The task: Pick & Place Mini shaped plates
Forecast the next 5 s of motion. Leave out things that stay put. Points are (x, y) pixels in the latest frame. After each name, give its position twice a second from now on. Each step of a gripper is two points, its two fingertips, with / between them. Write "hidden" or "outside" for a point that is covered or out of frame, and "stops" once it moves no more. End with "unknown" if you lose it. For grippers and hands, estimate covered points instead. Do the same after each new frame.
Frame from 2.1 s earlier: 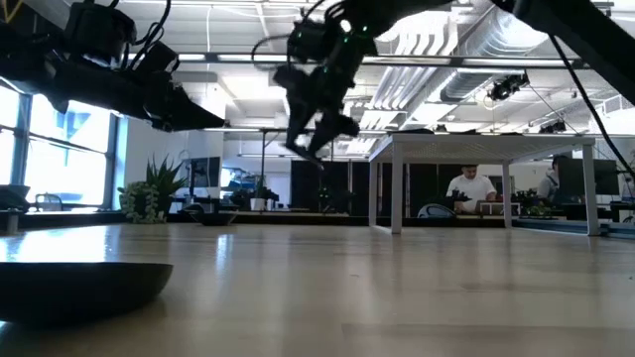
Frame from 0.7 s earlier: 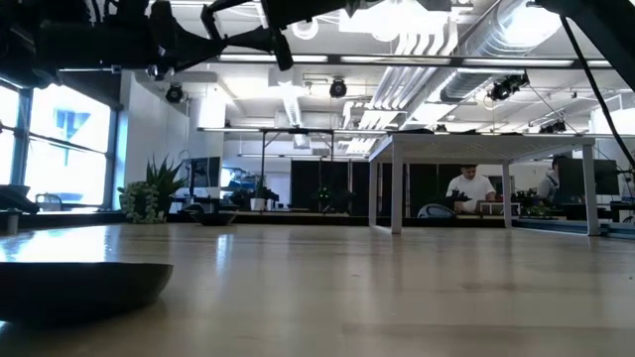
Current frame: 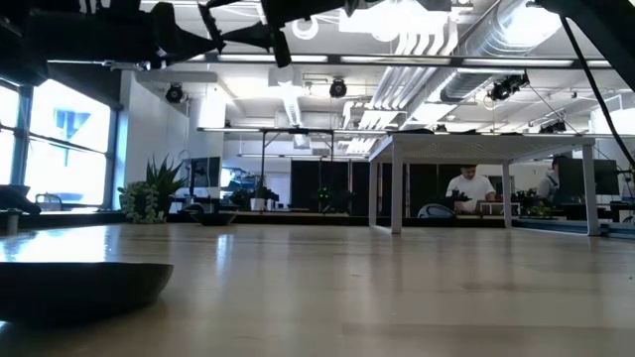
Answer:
black angular mini plate: (210, 26) (195, 211) (155, 234) (153, 234) (153, 234) (153, 234) (151, 234) (146, 230) (157, 204) (195, 158) (218, 130)
robot's left gripper: (214, 44)/(217, 42) (214, 44)/(221, 40) (225, 66)/(225, 66) (193, 131)/(190, 129) (185, 182)/(141, 176) (184, 214)/(134, 224) (175, 234)/(134, 244) (171, 226)/(139, 233) (175, 212)/(142, 215) (200, 191)/(172, 188) (258, 100)/(249, 84)
robot's right gripper: (212, 1)/(224, 31) outside/(222, 27) (267, 46)/(269, 50) (315, 78)/(315, 79) (354, 75)/(354, 75) (356, 76)/(356, 76) (356, 76)/(356, 76) (355, 75)/(355, 75) (359, 76)/(359, 78) (388, 73)/(382, 80) (397, 50)/(393, 57)

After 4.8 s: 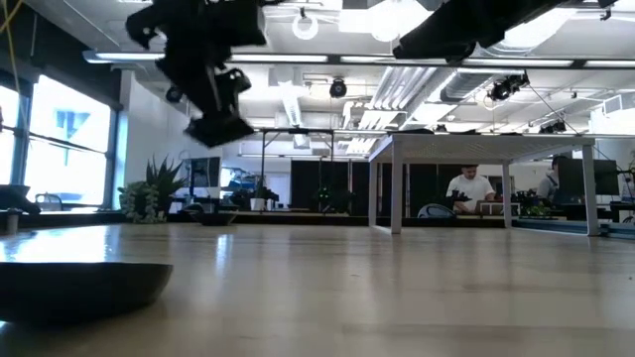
black angular mini plate: (218, 130) hidden hidden hidden hidden hidden hidden hidden (316, 4) (389, 20) (429, 51)
robot's left gripper: (235, 135)/(219, 125) (299, 29)/outside outside outside outside outside outside outside (257, 2)/outside (249, 33)/(249, 33) (248, 45)/(248, 44)
robot's right gripper: (399, 47)/(394, 55) (379, 40)/(380, 42) outside outside outside outside outside outside outside (389, 19)/(389, 19) (435, 57)/(435, 57)

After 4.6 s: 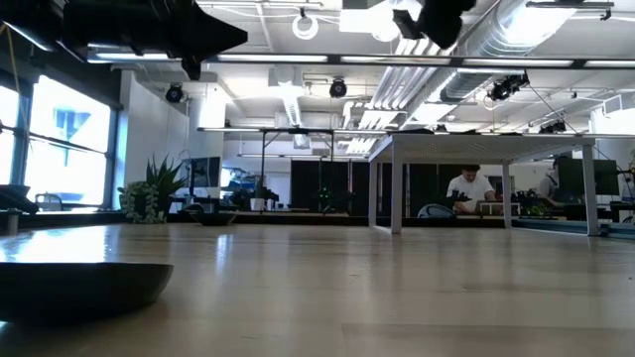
black angular mini plate: (407, 24) (435, 58) (463, 92) (487, 121) (488, 125) (488, 131) (488, 131) (488, 131) (495, 132) (502, 133) (506, 133)
robot's left gripper: (249, 36)/(249, 35) (247, 47)/(247, 47) (247, 51)/(247, 51) (246, 57)/(246, 56) (245, 60)/(245, 59) (245, 63)/(245, 62) stops
robot's right gripper: (411, 25)/(411, 25) (441, 71)/(441, 71) (489, 96)/(489, 96) (489, 110)/(489, 110) (492, 114)/(492, 114) (494, 116)/(495, 114) (494, 116)/(494, 116) (461, 128)/(463, 128) (462, 134)/(462, 134) (481, 124)/(481, 124) (483, 126)/(483, 126)

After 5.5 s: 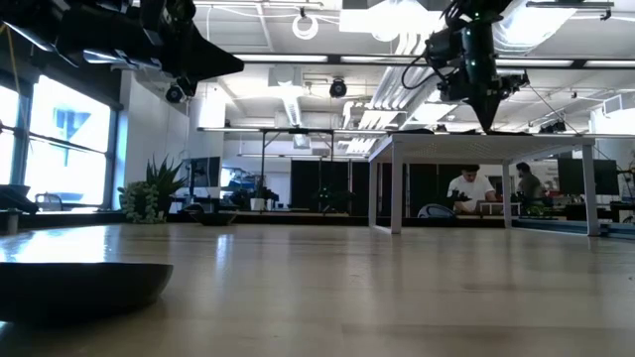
black angular mini plate: (509, 133) (520, 132) (531, 131) (531, 131) (531, 132) (507, 132) (489, 132) stops
robot's right gripper: (489, 130)/(489, 130) (488, 132)/(488, 132) (500, 129)/(500, 129) (517, 117)/(517, 117) (534, 132)/(534, 132) (509, 137)/(509, 137) (495, 118)/(499, 116) (468, 127)/(469, 126) (480, 118)/(484, 118) (485, 134)/(489, 133) (483, 135)/(484, 135)

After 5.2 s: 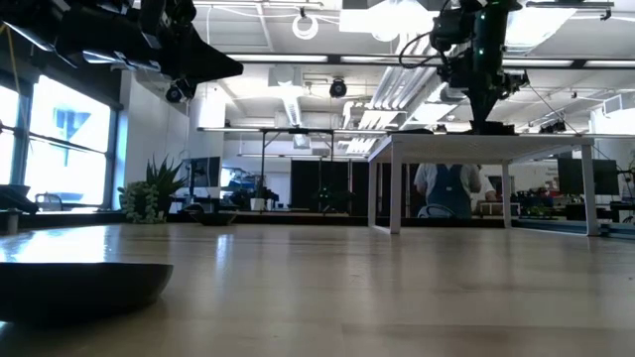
black round mini dish: (213, 218) (213, 218) (213, 218) (213, 218) (213, 218) (213, 218) (213, 218) (213, 218) (213, 218) (213, 217) (244, 207)
robot's left gripper: (243, 68)/(243, 68) (243, 68)/(243, 68) (243, 68)/(243, 68) (243, 68)/(243, 68) (243, 69)/(243, 69) (239, 104)/(239, 104) (230, 155)/(230, 154) (223, 184)/(230, 182) (216, 206)/(221, 206) (216, 218)/(217, 218) (227, 190)/(228, 190)
robot's right gripper: (480, 128)/(480, 128) (490, 119)/(490, 119) (489, 118)/(489, 118) (491, 119)/(491, 119) (444, 86)/(444, 86) (432, 60)/(432, 60) (424, 66)/(424, 66) stops

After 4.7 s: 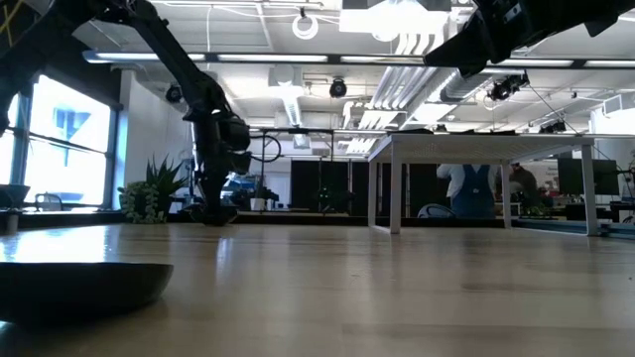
black round mini dish: (213, 217) (264, 201) (315, 184) (349, 185) (359, 212) (362, 224) (360, 227) (359, 230) (356, 230) (344, 230) (340, 231)
robot's left gripper: (213, 212)/(214, 212) (244, 172)/(244, 172) (313, 166)/(313, 166) (340, 185)/(340, 185) (342, 198)/(344, 196) (337, 189)/(344, 185) (304, 161)/(304, 161) (290, 131)/(290, 131) (287, 137)/(288, 137) stops
robot's right gripper: (423, 62)/(423, 62) (428, 75)/(428, 75) (443, 52)/(443, 52) (459, 37)/(459, 37) (459, 36)/(459, 36) (458, 35)/(458, 35) (438, 62)/(438, 62) (410, 159)/(419, 167) (396, 218)/(405, 222) (381, 216)/(385, 218) (362, 229)/(375, 237)

